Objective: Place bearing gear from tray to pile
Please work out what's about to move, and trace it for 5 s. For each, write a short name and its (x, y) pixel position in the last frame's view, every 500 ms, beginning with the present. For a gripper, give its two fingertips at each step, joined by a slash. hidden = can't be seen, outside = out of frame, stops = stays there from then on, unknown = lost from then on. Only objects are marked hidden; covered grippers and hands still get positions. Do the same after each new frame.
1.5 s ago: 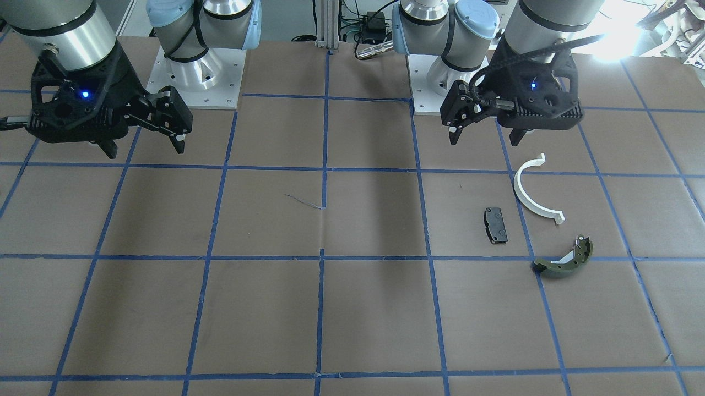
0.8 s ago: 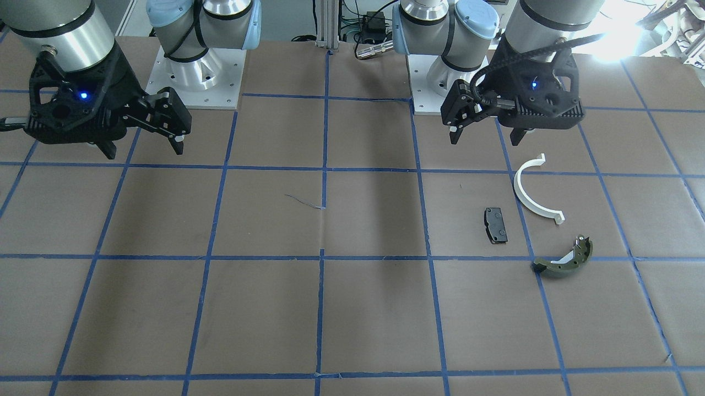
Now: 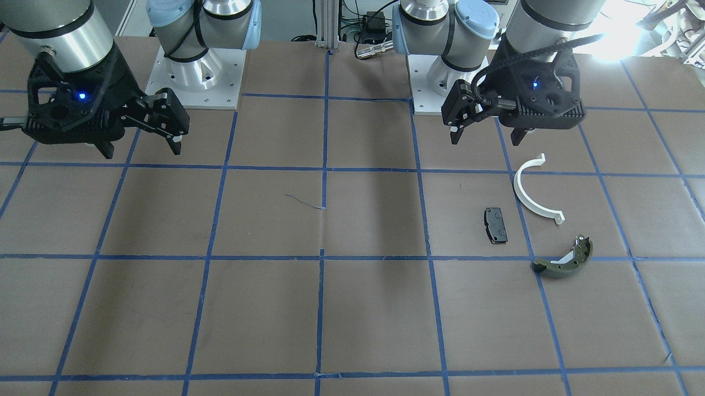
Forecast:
robot's right gripper: (177, 151)/(115, 155) (174, 153)/(112, 156) (101, 160)/(36, 157) outside outside outside outside outside outside outside outside

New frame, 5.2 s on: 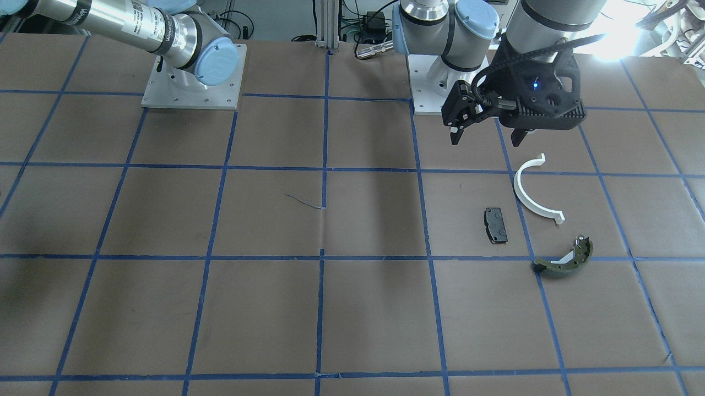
robot's left gripper: (511, 143)/(455, 142) (511, 143)/(455, 142) (511, 143)/(455, 142) (511, 143)/(456, 142) (511, 143)/(456, 142) (511, 143)/(456, 142) (512, 143)/(457, 142) (513, 143)/(457, 142) (512, 143)/(457, 142) (491, 180)/(439, 182) (413, 238)/(365, 241)
robot's right gripper: outside outside outside outside (120, 287)/(107, 286) (240, 276)/(228, 274) (297, 264)/(287, 262) (331, 260)/(319, 258) (332, 269)/(299, 263) (243, 283)/(199, 279) (94, 273)/(47, 271)

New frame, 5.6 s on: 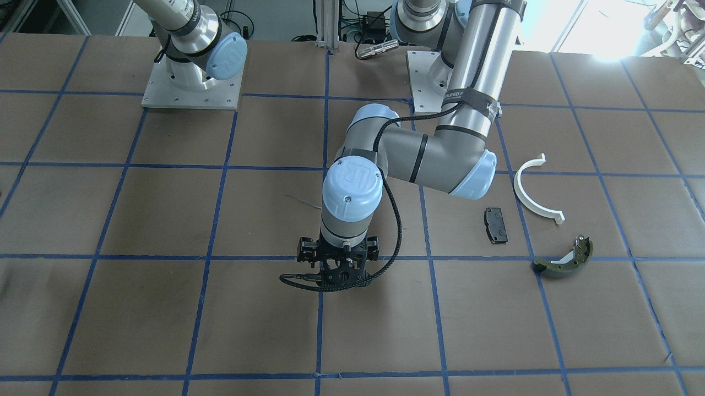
robot's left gripper: (357, 264)/(315, 264) (346, 268)/(307, 268) (339, 270)/(310, 270) (329, 273)/(319, 273) (364, 283)/(353, 283) (454, 279)/(443, 277) (523, 267)/(513, 265) (529, 249)/(520, 246) (534, 244)/(519, 240) (553, 251)/(515, 242) (539, 263)/(497, 257)
robot's right gripper: outside outside outside outside outside outside outside outside outside (91, 254)/(79, 253) (201, 246)/(190, 243)

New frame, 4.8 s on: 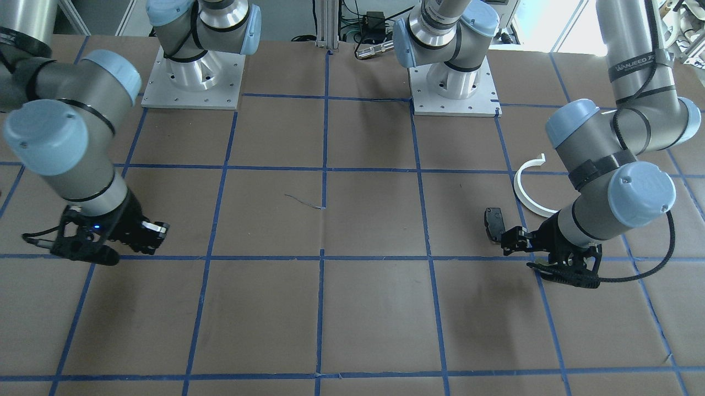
robot's left gripper: (548, 259)/(507, 251) (516, 259)/(470, 255) (504, 198)/(452, 193) (499, 163)/(446, 157) (496, 151)/(444, 145) (493, 162)/(441, 157) (437, 213)/(389, 210) (374, 240)/(331, 239) (352, 251)/(313, 251) (347, 251)/(311, 251) (346, 245)/(315, 245)
robot's right gripper: (153, 250)/(141, 248) (258, 242)/(248, 239) (310, 242)/(301, 240) (330, 241)/(319, 238) (319, 253)/(288, 249) (235, 250)/(189, 249) (206, 188)/(150, 189) (207, 140)/(145, 147) (207, 145)/(147, 154) (204, 145)/(144, 153) (195, 142)/(135, 147)

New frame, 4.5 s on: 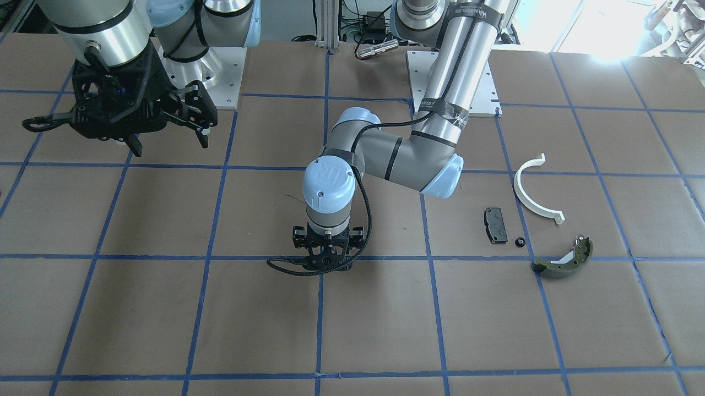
robot's left gripper: (347, 251)/(311, 251) (346, 245)/(315, 245) (343, 244)/(317, 245) (335, 247)/(325, 247) (358, 248)/(348, 248) (425, 229)/(414, 229) (486, 221)/(476, 220) (525, 220)/(515, 219) (524, 220)/(515, 219) (533, 220)/(508, 217) (552, 217)/(511, 212)
robot's right gripper: (204, 145)/(144, 152) (194, 142)/(134, 147) (185, 141)/(126, 145) stops

